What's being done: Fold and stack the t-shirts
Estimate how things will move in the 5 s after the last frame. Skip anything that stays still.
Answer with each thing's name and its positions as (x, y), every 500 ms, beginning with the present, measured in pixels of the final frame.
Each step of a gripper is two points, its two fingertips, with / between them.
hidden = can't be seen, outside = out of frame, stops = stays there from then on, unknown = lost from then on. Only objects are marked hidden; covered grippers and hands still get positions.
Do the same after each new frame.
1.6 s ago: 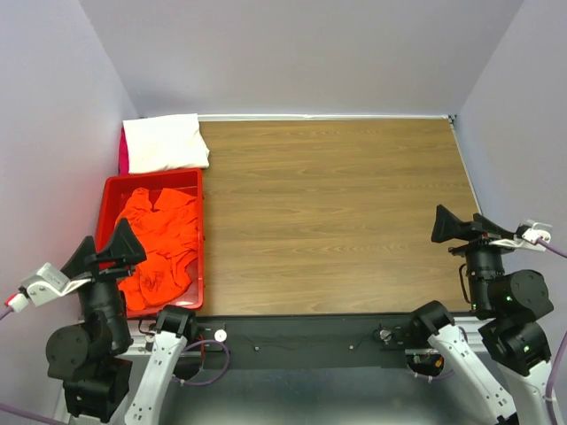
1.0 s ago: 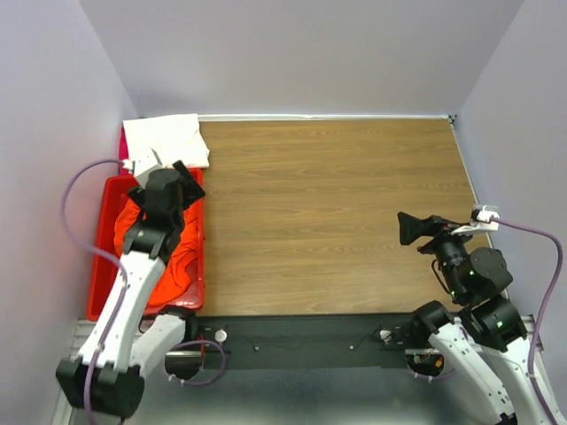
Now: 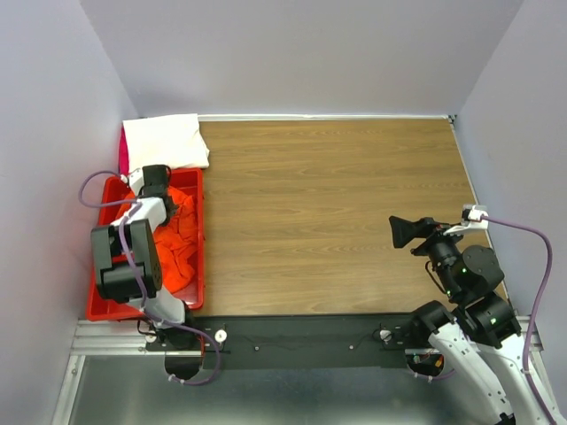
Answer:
orange t-shirt: (157, 241) (238, 224) (320, 207) (322, 218) stops
robot's left gripper: (164, 216)/(164, 216) (210, 90)/(210, 90) (237, 153)/(268, 151) (230, 205)/(257, 200) (260, 224)/(287, 224) (284, 194)/(310, 196) (307, 181)/(328, 188) (307, 187)/(320, 194) (306, 188)/(317, 194) (308, 186)/(309, 187) (261, 169)/(261, 169)
robot's right gripper: (391, 215)/(419, 218) (393, 207)/(423, 209) (392, 204)/(421, 203) (356, 213)/(383, 216) (354, 244)/(369, 246) (361, 244)/(377, 248) (360, 240)/(376, 245) (360, 241)/(376, 246) (361, 241)/(376, 246) (362, 240)/(375, 244) (374, 232)/(374, 232)

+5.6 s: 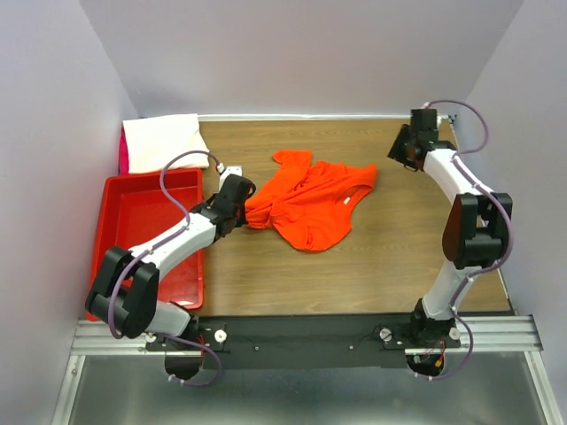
orange t-shirt: (311, 200) (311, 200) (311, 200) (311, 202) (311, 209) (311, 213) (311, 213) (322, 213) (339, 214) stops
robot's left gripper: (236, 216)/(236, 216) (243, 221)/(243, 221) (245, 220)/(245, 220) (244, 220)/(244, 220) (244, 221)/(244, 221) (242, 223)/(242, 223) (241, 223)/(241, 223) (243, 227)/(243, 227) (257, 243)/(277, 239) (206, 200)/(234, 192) (180, 197)/(213, 188)
robot's right gripper: (388, 154)/(401, 160) (304, 215)/(317, 214) (298, 218)/(307, 217) (304, 219)/(304, 219) (329, 282)/(329, 282) (338, 270)/(351, 271) (353, 242)/(364, 247) (354, 240)/(354, 240) (400, 198)/(410, 206) (326, 183)/(337, 188) (301, 182)/(309, 187)

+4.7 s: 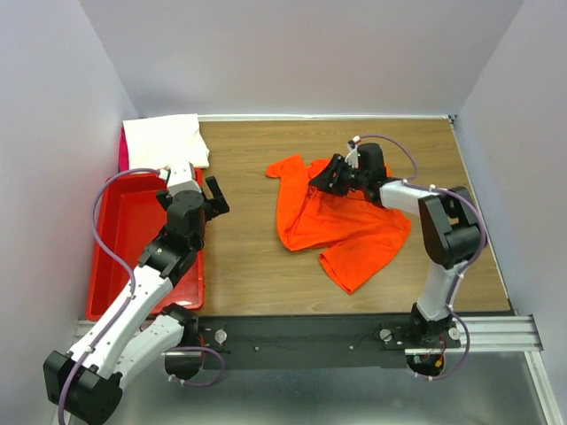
orange t-shirt: (344, 215) (344, 215) (344, 215) (341, 215) (337, 216) (335, 216) (331, 217) (324, 220) (324, 220) (324, 220) (343, 201)
robot's left gripper: (186, 199)/(218, 189) (180, 197)/(213, 188) (179, 197)/(212, 188) (180, 197)/(212, 188) (180, 197)/(213, 188) (180, 197)/(213, 188) (180, 197)/(212, 188) (178, 197)/(210, 187) (196, 197)/(227, 190) (250, 217)/(272, 215) (258, 204)/(276, 200)
robot's right gripper: (309, 183)/(317, 188) (301, 183)/(309, 188) (299, 186)/(304, 189) (281, 190)/(283, 190) (273, 192)/(277, 193) (271, 185)/(272, 185) (249, 207)/(249, 207) (225, 233)/(232, 231) (283, 218)/(296, 217) (340, 205)/(352, 209) (375, 176)/(384, 184)

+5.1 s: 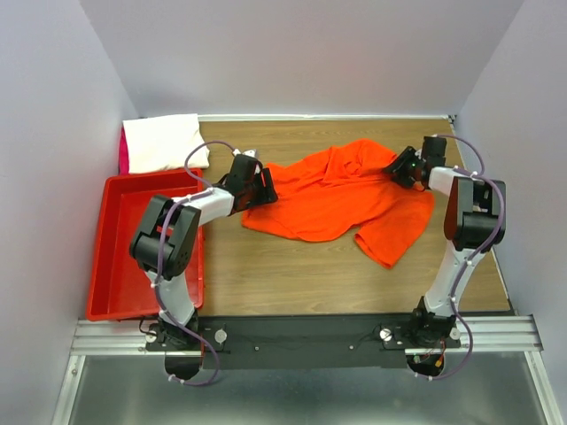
robot's left gripper: (259, 200)/(278, 196) (237, 190)/(262, 184) (176, 192)/(208, 182) (176, 198)/(208, 189) (176, 198)/(208, 189) (176, 197)/(208, 189) (181, 197)/(213, 190) (231, 216)/(258, 213) (254, 234)/(271, 231) (253, 225)/(268, 221) (248, 224)/(263, 219)
robot's right gripper: (382, 171)/(391, 179) (353, 173)/(363, 177) (286, 214)/(292, 214) (275, 214)/(280, 214) (275, 217)/(275, 217) (260, 242)/(261, 242) (259, 260)/(266, 255) (324, 209)/(339, 208) (381, 222)/(396, 228) (399, 231)/(410, 241) (429, 240)/(434, 253)

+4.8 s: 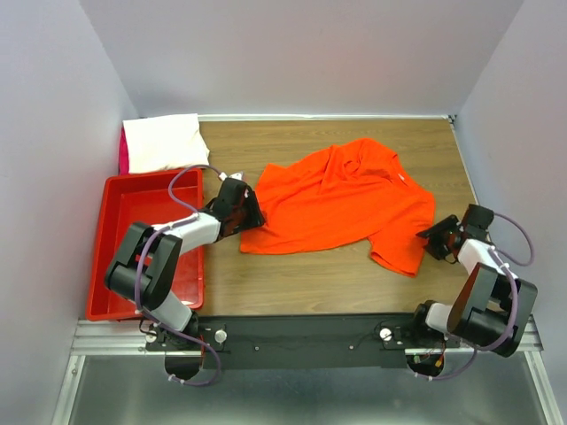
robot's left gripper: (249, 224)/(264, 219) (240, 226)/(259, 220) (233, 228)/(255, 223) (228, 249)/(243, 245) (231, 248)/(249, 245) (231, 250)/(246, 248) (232, 251)/(244, 249) (240, 251)/(240, 251) (231, 244)/(231, 244) (235, 235)/(235, 235) (236, 230)/(236, 230)
robot's right gripper: (418, 235)/(425, 247) (436, 240)/(442, 253) (406, 222)/(417, 231) (395, 225)/(407, 233) (394, 226)/(406, 234) (393, 226)/(406, 234) (393, 226)/(406, 234) (392, 227)/(404, 235) (390, 228)/(402, 236) (402, 239)/(416, 248) (404, 256)/(416, 266)

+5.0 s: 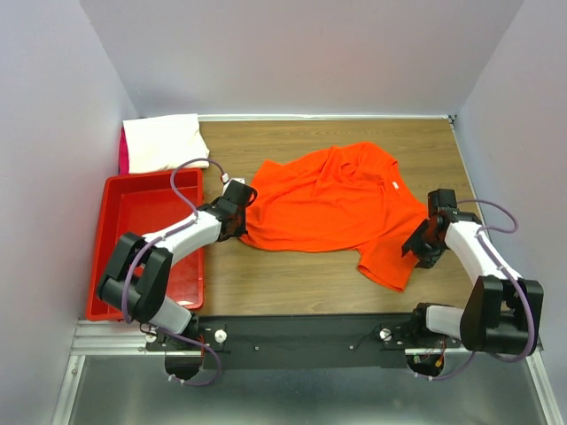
orange t-shirt: (338, 209) (338, 209) (338, 209) (336, 201) (341, 155) (356, 140) (360, 186) (334, 254) (327, 245) (325, 233) (325, 228)
robot's left gripper: (236, 230)/(236, 230) (237, 228)/(237, 228) (237, 228)/(237, 228) (237, 227)/(237, 227) (247, 127)/(247, 127) (187, 71)/(187, 71) (188, 80)/(188, 80) (246, 166)/(246, 166) (246, 155)/(246, 155) (240, 150)/(240, 150) (241, 144)/(241, 144)
robot's right gripper: (404, 256)/(416, 266) (402, 268)/(412, 278) (403, 276)/(408, 281) (409, 267)/(409, 267) (467, 131)/(467, 131) outside outside (418, 166)/(418, 166) (408, 162)/(408, 162) (415, 148)/(415, 148) (411, 153)/(411, 153)

